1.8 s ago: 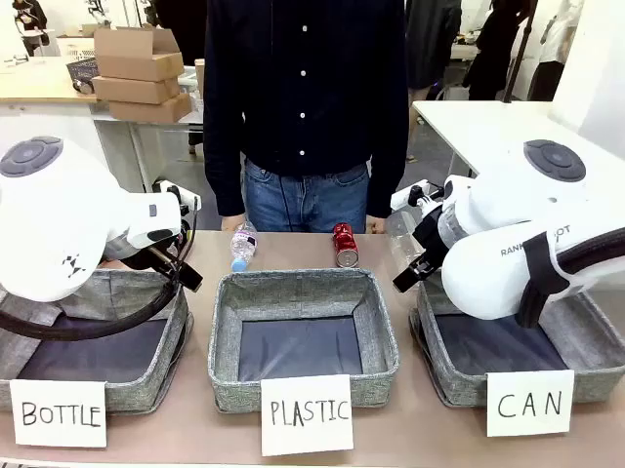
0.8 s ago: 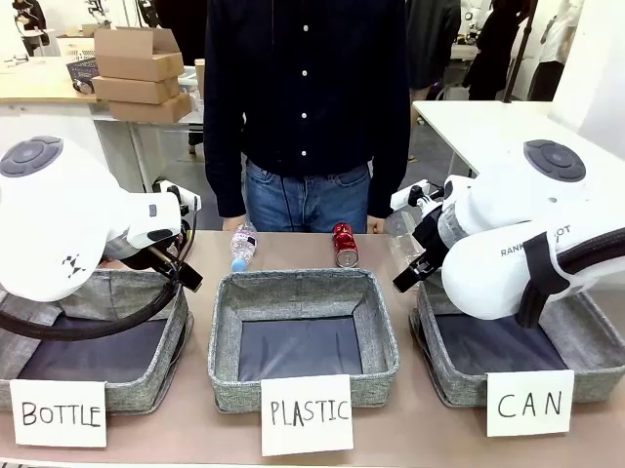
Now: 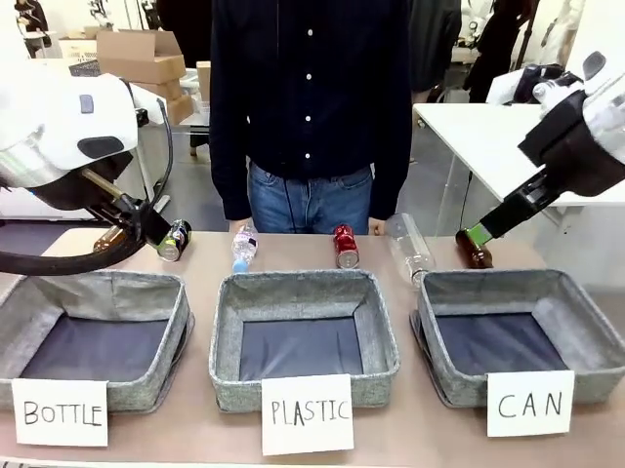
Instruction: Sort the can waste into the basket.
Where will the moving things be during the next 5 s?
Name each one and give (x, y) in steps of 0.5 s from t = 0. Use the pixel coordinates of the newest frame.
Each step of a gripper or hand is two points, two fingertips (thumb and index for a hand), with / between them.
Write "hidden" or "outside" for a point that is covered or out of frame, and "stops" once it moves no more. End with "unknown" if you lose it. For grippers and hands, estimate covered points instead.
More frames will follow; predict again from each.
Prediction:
large clear plastic bottle: (408, 249) (408, 249) (408, 249) (408, 249) (412, 249) (372, 140) hidden hidden (272, 267) (297, 341) (298, 340)
hand on the left: (249, 234)/(240, 243) (246, 233)/(237, 242) (246, 233)/(237, 242) (245, 233)/(236, 242) (244, 233)/(236, 242) (245, 232)/(236, 241) (245, 232)/(236, 241) (242, 229)/(234, 238) (237, 227)/(229, 234) (231, 229)/(223, 234) (228, 231)/(219, 239)
hand on the right: (371, 234)/(379, 240) (369, 232)/(377, 238) (369, 232)/(377, 238) (373, 173)/(366, 189) (384, 217)/(409, 225) (378, 136)/(365, 144) outside outside (291, 245)/(308, 285) (319, 258)/(319, 282) (351, 193)/(354, 207)
robot's left gripper: (159, 241)/(108, 214) (179, 234)/(144, 220) (60, 190)/(79, 219) (81, 196)/(107, 236) (55, 186)/(83, 227) (58, 189)/(86, 230) (111, 169)/(101, 202) (154, 201)/(118, 216) (156, 199)/(120, 214) (176, 223)/(139, 228) (188, 233)/(151, 234)
robot's right gripper: (511, 209)/(473, 234) (502, 230)/(469, 239) (540, 242)/(551, 200) (546, 222)/(563, 163) (550, 229)/(569, 171) stops

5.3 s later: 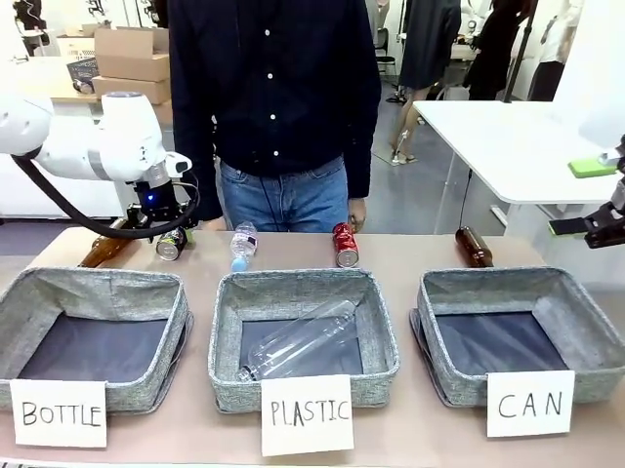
small water bottle with blue cap: (243, 246) (243, 246) (243, 246) (255, 198) (267, 150) (279, 102) hidden hidden hidden hidden hidden
black Pepsi can: (173, 239) (173, 239) (172, 241) (166, 232) (161, 223) (155, 214) (264, 232) (373, 250) (482, 268) (479, 303) (477, 337)
hand on the left: (225, 231)/(216, 240) (228, 231)/(219, 240) (233, 229)/(226, 238) (242, 182)/(245, 193) (251, 136)/(265, 148) (260, 89)/(285, 103) outside outside outside outside outside
hand on the right: (350, 220)/(353, 231) (349, 224)/(355, 233) (353, 228)/(359, 233) (354, 229)/(361, 234) (356, 231)/(363, 236) stops
robot's left gripper: (188, 242)/(153, 243) (175, 248)/(174, 248) (176, 251)/(172, 251) (186, 240)/(171, 243) (167, 221)/(153, 228) (172, 221)/(158, 227) (240, 212)/(228, 212) (382, 311)/(377, 294) (476, 290)/(480, 271) (507, 268)/(502, 248) (506, 274)/(497, 248)
robot's right gripper: (550, 229)/(568, 171) (550, 229)/(568, 171) (550, 229)/(569, 171) (550, 229)/(569, 171) (550, 229)/(569, 171) (551, 229)/(569, 171) (610, 182)/outside outside stops

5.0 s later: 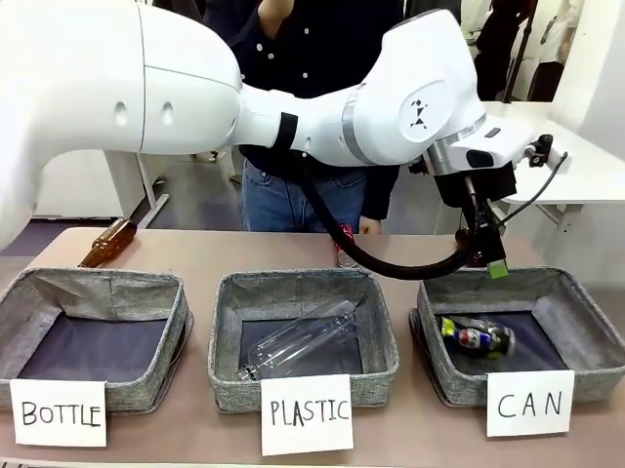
black Pepsi can: (477, 337) (499, 345) (522, 353) stops
hand on the left: outside outside outside outside outside (275, 284)/(249, 306) (252, 198)/(243, 206) (227, 231)/(216, 238) (180, 229)/(153, 231) (133, 227)/(91, 224) (125, 246)/(87, 242)
hand on the right: (360, 232)/(367, 237) (361, 232)/(368, 237) (361, 232)/(368, 238) (363, 231)/(370, 236) (365, 231)/(372, 234) (364, 230)/(372, 233) (353, 229)/(360, 235) (345, 225)/(353, 233) (350, 227)/(357, 232) (354, 228)/(362, 231) (365, 229)/(372, 233)
robot's left gripper: (506, 274)/(497, 248) (465, 280)/(446, 258) (369, 292)/(341, 287) (240, 172)/(230, 212) (104, 105)/(127, 163) (143, 118)/(157, 172) stops
robot's right gripper: outside outside outside (530, 183)/(536, 118) (484, 171)/(489, 96) (489, 168)/(497, 91) (485, 178)/(481, 109) (416, 187)/(371, 169) (415, 186)/(370, 168) (370, 210)/(329, 207) (350, 246)/(314, 248)

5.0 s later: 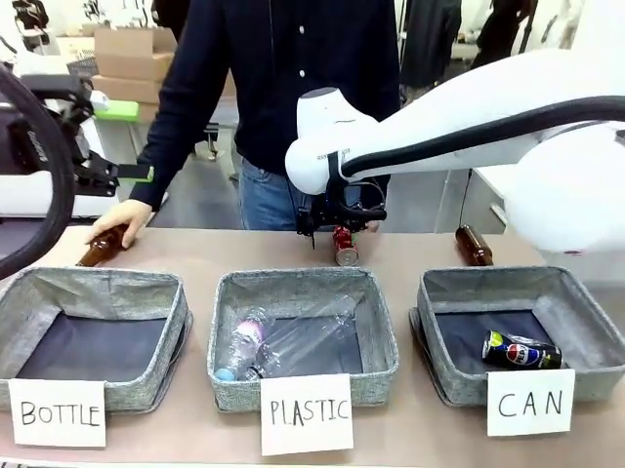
red soda can: (344, 245) (351, 244) (347, 245) (340, 244) (344, 244) (354, 231) (404, 235) (467, 260) (486, 301) (476, 341) (482, 342)
brown glass bottle: (106, 244) (122, 227) (251, 2) hidden (260, 18) (136, 250) (83, 338) (93, 353) stops
hand on the left: (125, 246)/(87, 242) (145, 227)/(104, 225) (255, 2)/(241, 0) outside (273, 9)/(255, 1) (153, 247)/(120, 244) (153, 260)/(129, 266) (232, 195)/(226, 207) (233, 233)/(224, 242) (233, 232)/(224, 242) (246, 233)/(236, 241)
hand on the right: (365, 229)/(372, 233) (364, 228)/(371, 233) outside outside outside outside outside (350, 231)/(358, 234) (343, 230)/(351, 234) (356, 233)/(367, 236) (413, 245)/(436, 246)
robot's right gripper: (350, 246)/(314, 248) (362, 248)/(327, 247) (362, 254)/(327, 252) (346, 256)/(342, 256) (345, 257)/(341, 256) (352, 251)/(336, 250) (410, 222)/(392, 223) (474, 274)/(462, 280) (501, 299)/(483, 313) (502, 292)/(481, 308) (472, 244)/(453, 232)

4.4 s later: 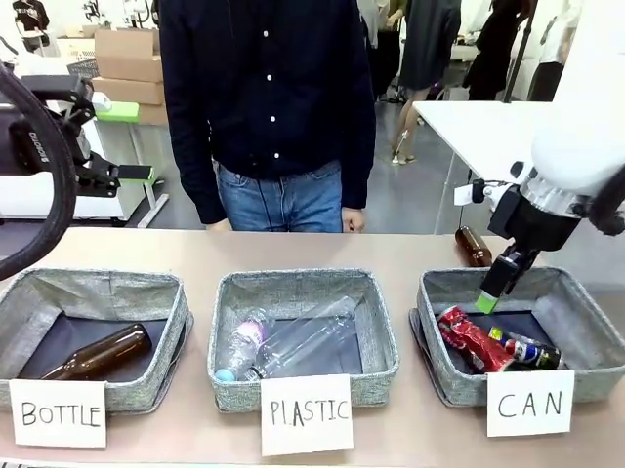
brown glass bottle: (475, 250) (475, 250) (475, 250) hidden hidden hidden hidden (203, 157) (109, 282) (63, 345) (64, 346)
hand on the left: (230, 232)/(222, 242) (243, 233)/(234, 241) (256, 233)/(246, 241) (254, 232)/(244, 240) (255, 187)/(246, 193) (270, 10)/(256, 4) outside (219, 152)/(211, 179) (119, 283)/(99, 279) (93, 295)/(54, 299) (235, 217)/(224, 226)
hand on the right: (345, 230)/(353, 234) (402, 243)/(422, 244) (459, 255)/(492, 254) outside outside outside (334, 41)/(319, 74) (359, 197)/(362, 207) (358, 221)/(360, 228) (352, 226)/(355, 232) (346, 231)/(354, 236)
robot's right gripper: (501, 296)/(483, 310) (483, 265)/(459, 263) (448, 163)/(460, 101) (447, 183)/(448, 133) stops

